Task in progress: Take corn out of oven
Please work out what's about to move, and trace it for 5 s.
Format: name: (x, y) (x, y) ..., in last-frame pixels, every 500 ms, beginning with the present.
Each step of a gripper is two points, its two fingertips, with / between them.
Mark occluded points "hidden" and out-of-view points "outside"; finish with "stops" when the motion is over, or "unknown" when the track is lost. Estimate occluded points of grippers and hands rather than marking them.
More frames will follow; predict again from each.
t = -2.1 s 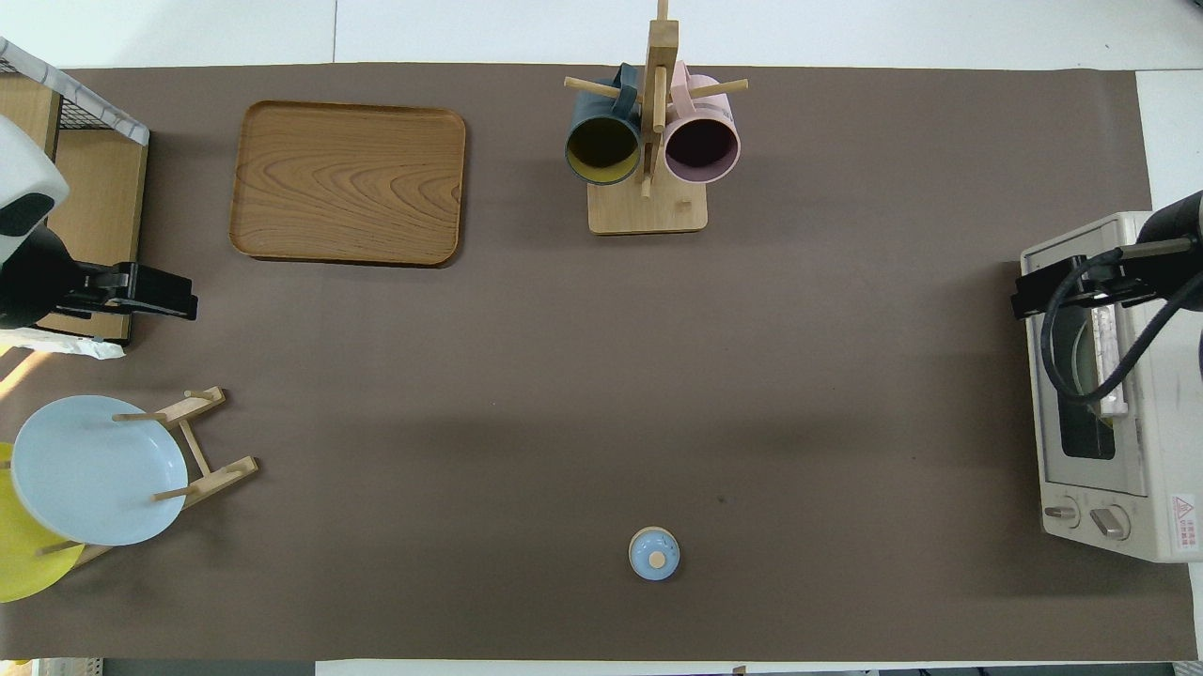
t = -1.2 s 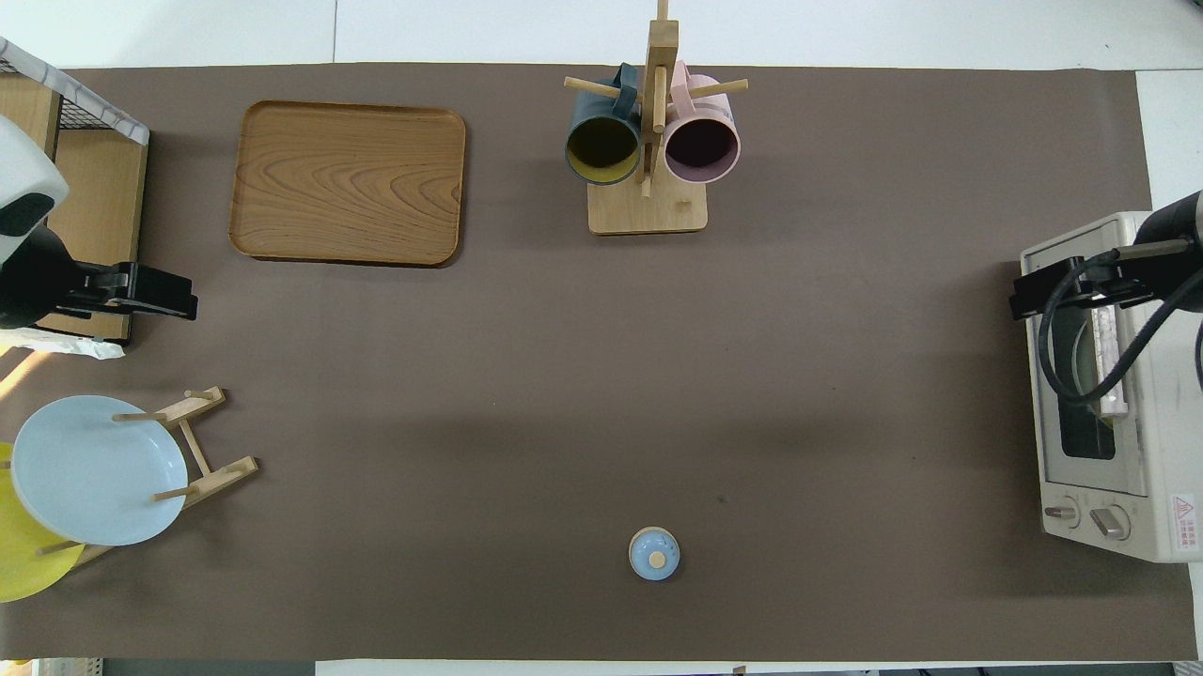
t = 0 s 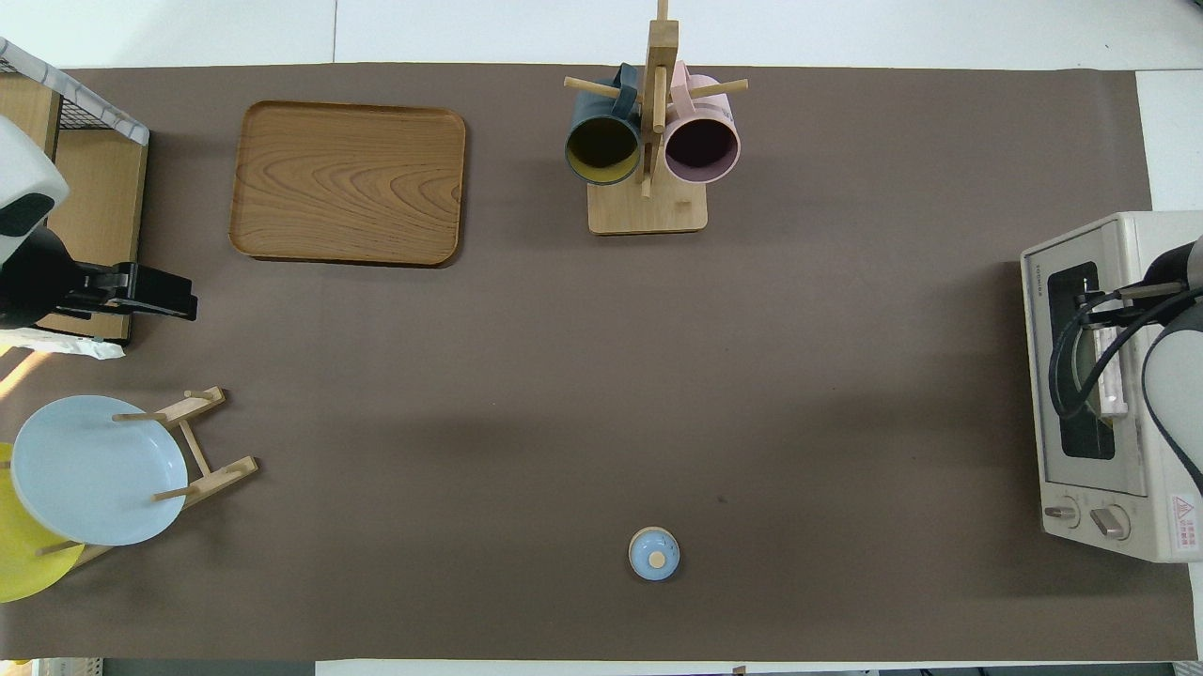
toaster oven door: (1085, 357) (1085, 357) (1083, 357) (1069, 358) (1039, 362) (1005, 364) (985, 366) (977, 368) stops
robot's right gripper: (1092, 317)/(1091, 318) (1117, 325)/(1116, 325) (1114, 332)/(1113, 332) (1084, 332)/(1083, 332) (1036, 334)/(1035, 334) (958, 335)/(957, 335) (920, 339)/(920, 339) (902, 343)/(902, 343) (896, 344)/(896, 344) (888, 336)/(880, 336) (1031, 345)/(986, 340)

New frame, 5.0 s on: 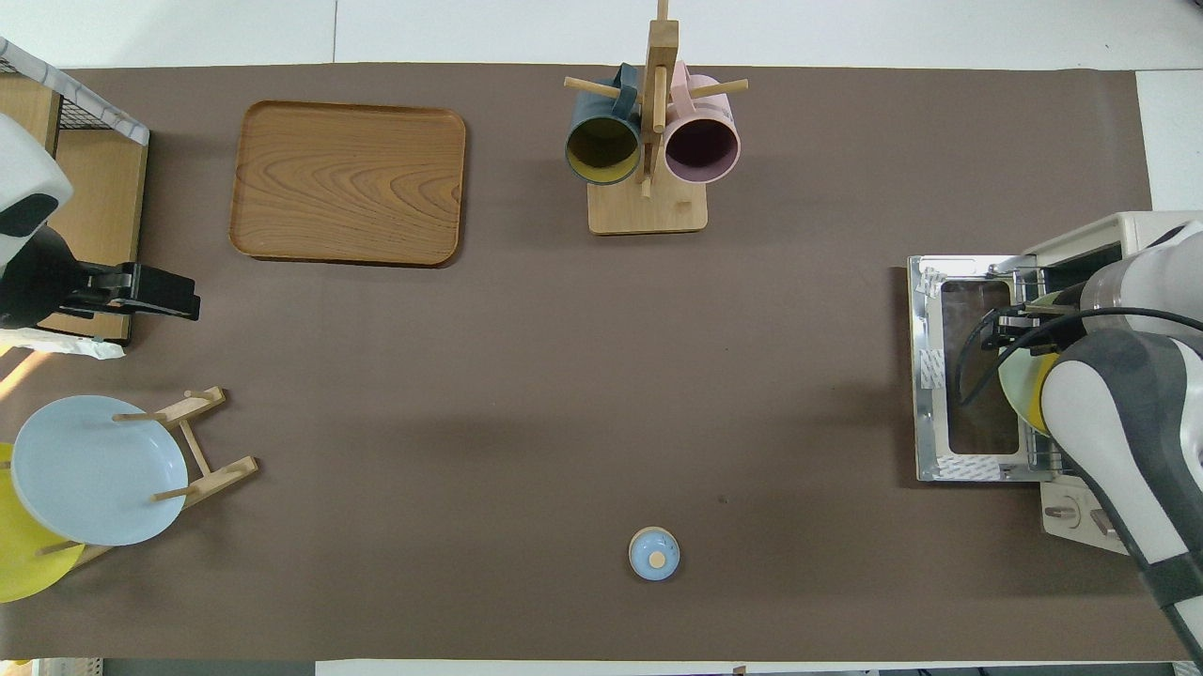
light green plate: (1068, 368) (1068, 363) (1071, 361) (1063, 363) (1053, 366) hidden hidden (701, 365) (651, 372) stops
yellow corn cob: (1060, 370) hidden hidden hidden hidden hidden hidden (712, 365) (662, 372) (647, 368) hidden
robot's left gripper: (186, 305)/(87, 305) (187, 305)/(87, 305) (188, 305)/(88, 305) (188, 305)/(88, 305) (188, 305)/(88, 305) (189, 305)/(89, 305) (188, 303)/(88, 302) (185, 295)/(85, 295) (184, 291)/(84, 291) (185, 286)/(85, 286) (270, 292)/(175, 282)
robot's right gripper: (1032, 345)/(987, 340) (1006, 354)/(971, 351) (1006, 363)/(972, 360) (991, 373)/(984, 373) (978, 379)/(974, 379) (906, 369)/(903, 369) (753, 358)/(751, 358) (609, 361)/(607, 361) (591, 365)/(589, 364) (585, 347)/(554, 342) (708, 333)/(708, 332)

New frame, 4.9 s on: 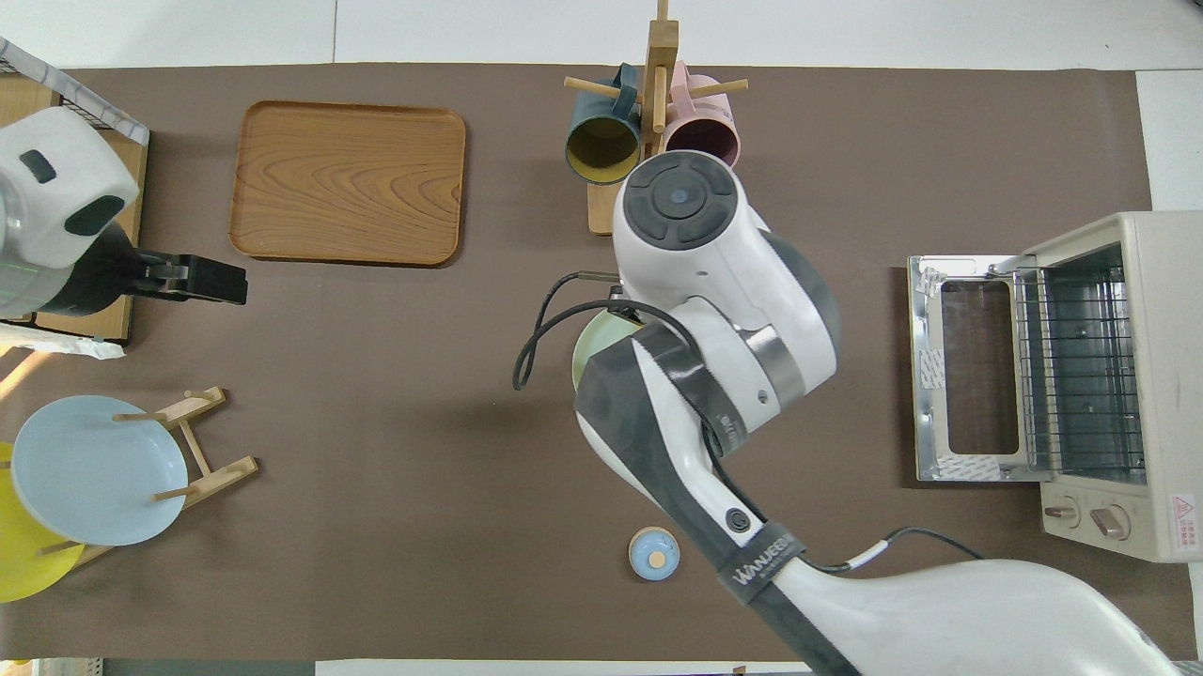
toaster oven door: (976, 368) (976, 368) (976, 368) (976, 368) (976, 368) hidden (1081, 357) stops
yellow corn cob: hidden (645, 370) (641, 368) (641, 368) (643, 368) (645, 368) (649, 366) (645, 365) (591, 329) (445, 259) (347, 203)
robot's left gripper: (235, 288)/(137, 282) (401, 316)/(318, 296) (566, 339)/(495, 318) (651, 377)/(587, 354) (667, 389)/(605, 364) (671, 391)/(610, 364) (671, 394)/(611, 367) (661, 387)/(625, 374) (630, 354)/(591, 344) (461, 273)/(419, 274) (349, 221)/(308, 228)
robot's right gripper: (674, 330)/(664, 328) (808, 361)/(807, 361) (884, 367)/(884, 367) (891, 377)/(890, 377) (908, 373)/(907, 373) (987, 365)/(986, 365) (1097, 362)/(1096, 362) (1121, 378)/(1120, 378) (1050, 351)/(1023, 353) (1052, 340)/(967, 347) (1070, 309)/(973, 316)

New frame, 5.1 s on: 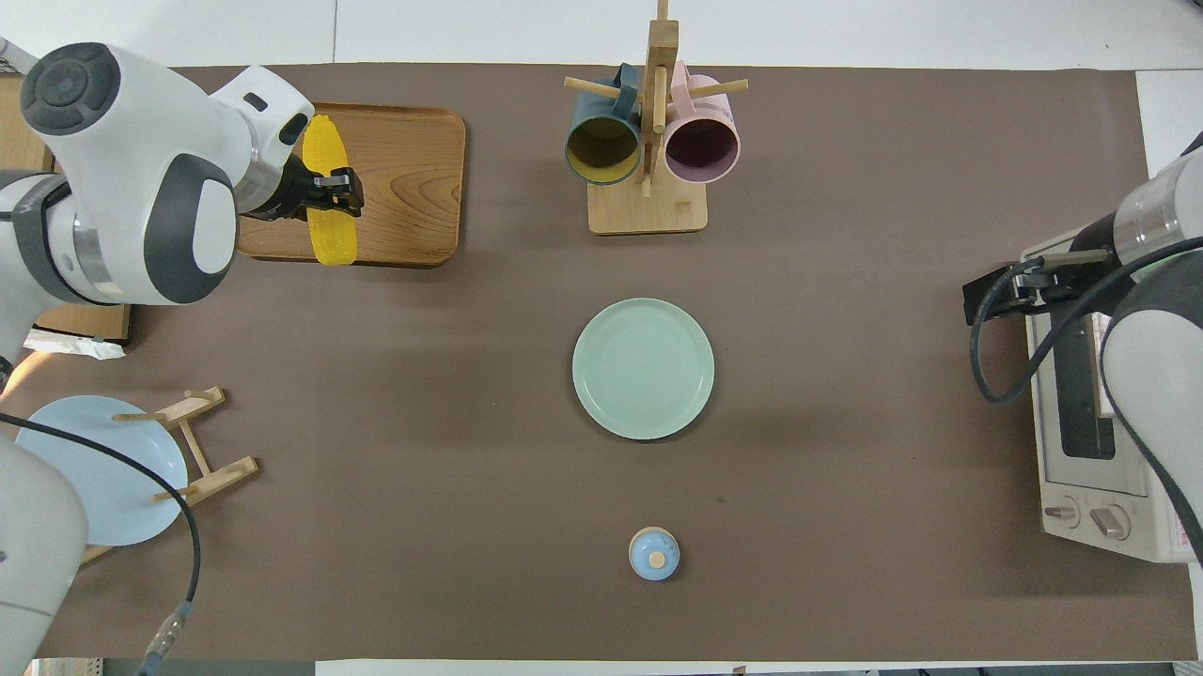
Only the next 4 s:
yellow corn cob: (331, 190) (340, 150) (344, 147) (345, 154) stops
robot's left gripper: (351, 205)/(311, 211) (359, 164)/(322, 170) (360, 161)/(324, 164) (366, 166)/(318, 169) (351, 152)/(284, 157) (267, 157)/(185, 164) (195, 235)/(97, 242) (189, 306)/(92, 315) (194, 306)/(98, 314)

